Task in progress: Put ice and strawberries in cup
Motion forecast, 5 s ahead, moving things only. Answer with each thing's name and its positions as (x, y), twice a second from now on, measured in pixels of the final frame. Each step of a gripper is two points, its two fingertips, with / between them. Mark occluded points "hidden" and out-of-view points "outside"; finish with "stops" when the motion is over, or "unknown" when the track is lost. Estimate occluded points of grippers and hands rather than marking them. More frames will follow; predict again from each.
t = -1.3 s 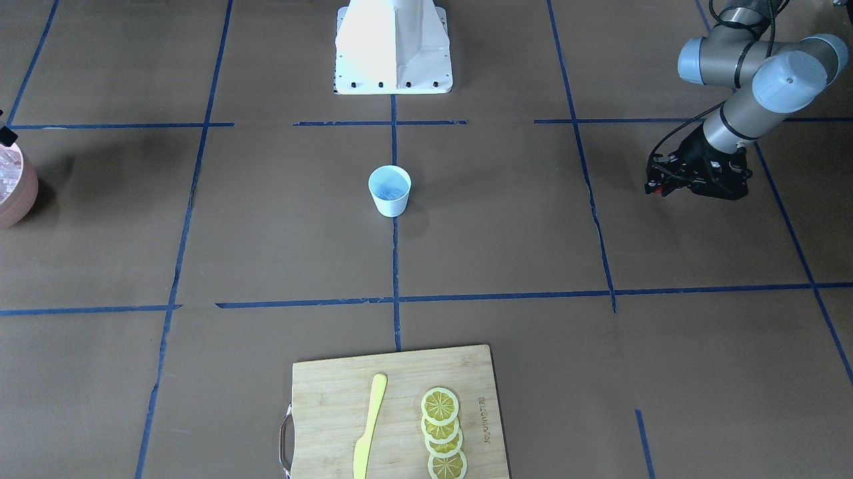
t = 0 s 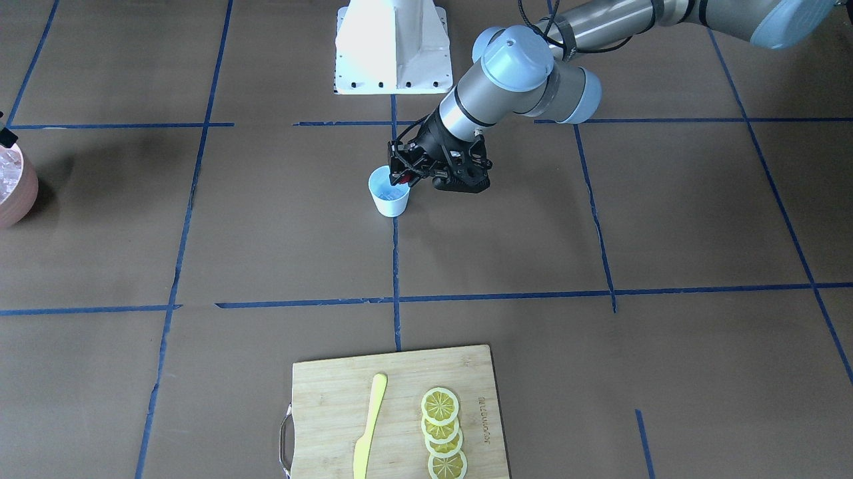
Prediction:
red strawberry: (401, 178) (394, 177) (390, 180) (389, 185) stops
black gripper: (393, 181)/(409, 184) (386, 180)/(403, 183) (382, 179)/(401, 183) (380, 179)/(403, 183) (385, 176)/(412, 181) (484, 147)/(513, 151) outside outside outside outside outside

